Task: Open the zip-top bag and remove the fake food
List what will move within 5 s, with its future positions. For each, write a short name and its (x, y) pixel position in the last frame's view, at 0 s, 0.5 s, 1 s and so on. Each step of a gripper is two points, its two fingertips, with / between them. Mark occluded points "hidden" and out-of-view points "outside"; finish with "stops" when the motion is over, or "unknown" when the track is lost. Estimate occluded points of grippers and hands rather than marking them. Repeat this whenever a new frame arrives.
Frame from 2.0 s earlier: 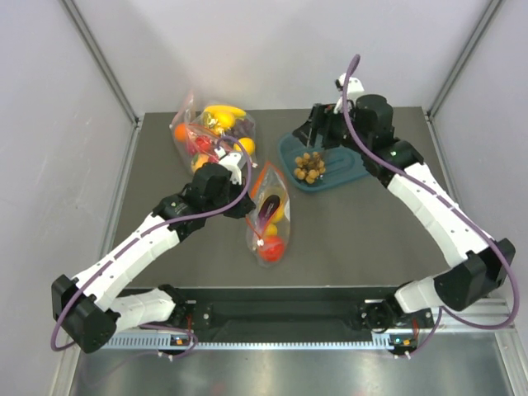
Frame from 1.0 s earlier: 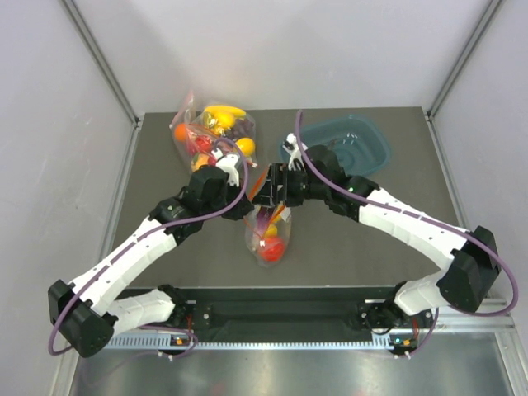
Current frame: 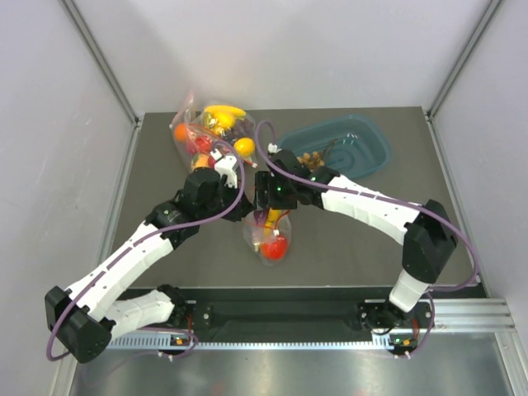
clear zip-top bag with orange zipper: (267, 224) (265, 223) (266, 222) (270, 220) (272, 216) stops
purple eggplant: (260, 223) (258, 225) (257, 226) (263, 226) (273, 219) (275, 198) (283, 179) (335, 145) (346, 149) (339, 145) (327, 153)
robot's right gripper: (254, 208)/(273, 207) (252, 213)/(271, 212) (247, 214)/(261, 213) (256, 210)/(267, 209) (265, 198)/(277, 197) (268, 181)/(280, 180) (273, 155)/(286, 156) (339, 119)/(351, 124) (348, 132)/(359, 137) (340, 122)/(356, 128) (339, 120)/(361, 129)

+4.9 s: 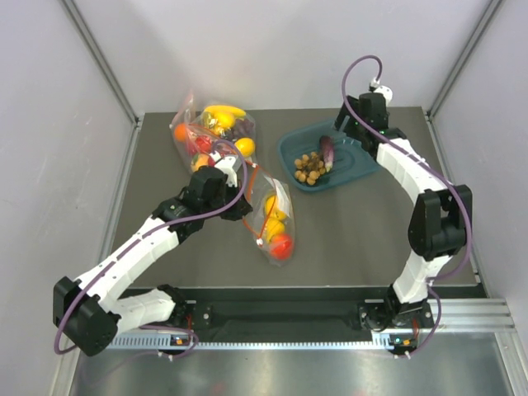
clear zip-top bag with orange zipper: (271, 214) (270, 214) (270, 216) (272, 219) (273, 229) (270, 236) (268, 241) stops
yellow pear: (274, 229) (274, 229) (274, 229) (274, 229) (274, 234) (271, 241) (268, 247) (265, 248) stops
round yellow fruit: (276, 207) (276, 207) (275, 208) (276, 210) (281, 222) (280, 231) (279, 240) (276, 242) (276, 243) hidden hidden
red tomato: (280, 246) (280, 246) (280, 247) (282, 248) (281, 249) (276, 256) (272, 263) (269, 266) (269, 267) (272, 267) (276, 267)
robot's left gripper: (251, 208)/(251, 208) (250, 208)/(251, 208) (249, 209)/(250, 209) (249, 211)/(249, 211) (249, 212)/(249, 212) (248, 216)/(249, 216) (247, 219)/(247, 219) (246, 220)/(246, 220) stops
robot's right gripper: (337, 122)/(360, 131) (298, 125)/(322, 126) (241, 179)/(259, 179) (251, 207)/(271, 209) (267, 230)/(290, 227) (268, 246)/(290, 239) (262, 261)/(282, 252) (256, 262)/(275, 249) (254, 249)/(274, 237) (256, 251)/(276, 240) (261, 250)/(273, 244)

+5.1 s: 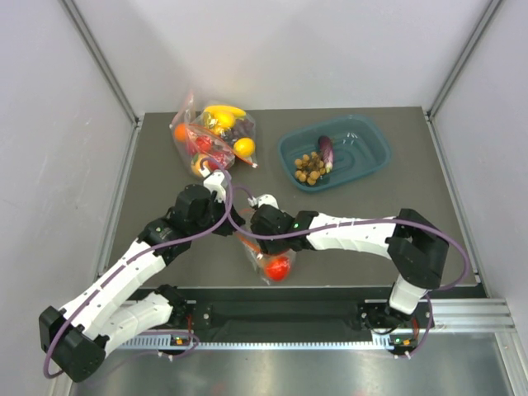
clear zip-top bag with orange zipper: (267, 243) (273, 239) (273, 234) (273, 231) (272, 230) (272, 230) (273, 230) (275, 232) (277, 234) (281, 234) (283, 232)
yellow pear: (263, 249) (271, 227) (294, 188) (327, 153) (351, 143) (351, 153) (358, 156) stops
red tomato: (277, 267) (283, 265) (285, 263) (285, 261) (285, 261) (284, 261) (284, 261) (284, 261) (285, 261) (288, 259) (291, 254)
robot's left gripper: (243, 220)/(243, 220) (244, 220)/(244, 220) (245, 220)/(245, 220) (245, 220)/(245, 220) (246, 221)/(246, 221) (246, 220)/(246, 220) (248, 218)/(248, 218) (254, 216)/(254, 216) stops
robot's right gripper: (265, 249)/(276, 243) (272, 220)/(286, 215) (278, 196)/(292, 193) (338, 148)/(352, 150) (353, 134)/(366, 137) (349, 134)/(374, 140) (323, 123)/(350, 124) (247, 197)/(268, 193) (251, 216)/(272, 215) (271, 217)/(295, 218) (266, 213)/(290, 210)

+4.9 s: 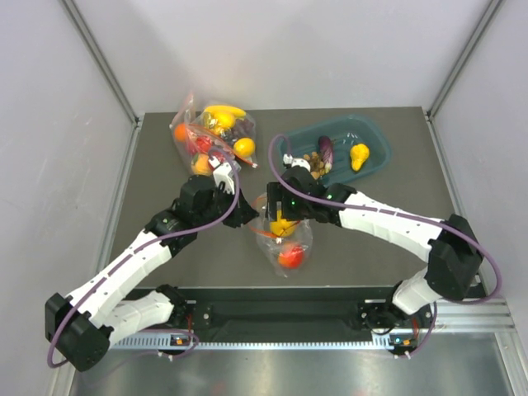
clear zip-top bag with orange zipper: (283, 232) (283, 231) (282, 231) (279, 231) (277, 230) (278, 229) (279, 225) (278, 224) (275, 223) (280, 224) (284, 231)
round yellow fruit: (283, 224) (281, 222) (277, 220) (273, 218) (271, 216) (274, 215) (276, 214) (276, 211) (276, 207) (282, 203) (282, 217)
red tomato: (290, 255) (292, 251) (294, 248) (292, 244) (290, 242) (289, 242) (293, 244) (298, 243) (290, 242) (296, 240) (297, 248)
robot's left gripper: (257, 213)/(258, 213) (258, 214)/(258, 214) (257, 214)/(257, 214) (255, 217)/(255, 217) (253, 218)/(253, 218) (253, 218)/(253, 218) (255, 220)/(255, 220) (254, 220)/(255, 220) (255, 220)/(255, 220) (256, 222)/(256, 222) (256, 232)/(256, 232)
robot's right gripper: (268, 215)/(292, 213) (260, 217)/(283, 213) (266, 215)/(289, 210) (267, 221)/(289, 216) (260, 223)/(283, 217) (267, 218)/(286, 212) (266, 225)/(285, 219) (273, 212)/(285, 210) (273, 208)/(282, 212) (276, 199)/(287, 204) (273, 228)/(293, 228)

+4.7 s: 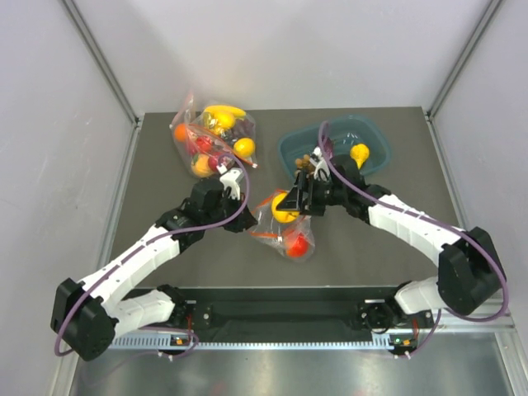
clear zip-top bag with orange zipper: (284, 226) (284, 233) (285, 240) (286, 242) (286, 243) (286, 244) (285, 242) stops
round yellow fruit: (285, 208) (280, 222) (274, 236) (275, 237) (272, 237) (277, 228) (309, 186) (338, 156) (343, 162) (341, 170) (341, 170)
red tomato: (295, 244) (298, 250) (301, 255) (302, 256) (301, 258) (301, 261) stops
robot's left gripper: (256, 222)/(256, 222) (257, 232)/(257, 232) (257, 237)/(257, 237) (257, 237)/(257, 237) (257, 237)/(257, 237) (257, 237)/(257, 237) (256, 237)/(256, 237) stops
robot's right gripper: (278, 208)/(292, 212) (272, 222)/(294, 220) (260, 221)/(281, 214) (264, 232)/(285, 224) (264, 244)/(283, 235) (270, 239)/(289, 231) (289, 205)/(309, 202) (338, 149)/(359, 152) (340, 146)/(365, 151) (339, 145)/(363, 149) (287, 180)/(310, 173)

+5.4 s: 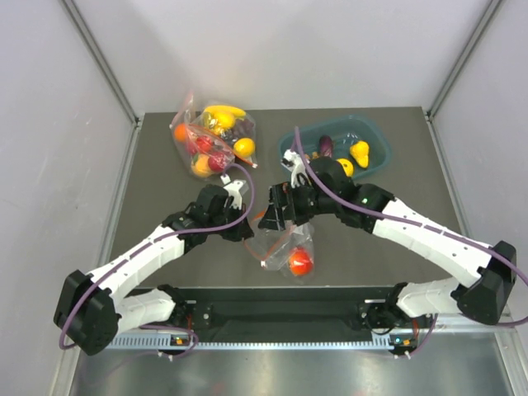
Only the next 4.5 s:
clear zip-top bag with orange zipper: (283, 242) (285, 243) (289, 244) (287, 253) (280, 257) (280, 260) (280, 267) (276, 273) (271, 275) (275, 268)
red tomato: (300, 262) (300, 262) (298, 263) (287, 272) (280, 276) (282, 279) (279, 287) (273, 291) (267, 291) (278, 283)
robot's left gripper: (253, 234)/(253, 234) (255, 229)/(255, 229) (256, 225)/(257, 225) (259, 226)/(259, 226) (259, 226)/(259, 226) (255, 233)/(255, 233) (255, 236)/(255, 236) (253, 240)/(253, 240) (251, 237)/(251, 237) (249, 235)/(249, 235)
robot's right gripper: (260, 225)/(280, 217) (255, 234)/(277, 230) (276, 238)/(303, 232) (284, 265)/(310, 256) (265, 264)/(290, 254) (265, 273)/(289, 263) (270, 288)/(294, 275) (268, 296)/(289, 281) (260, 294)/(277, 279) (268, 283)/(283, 270)

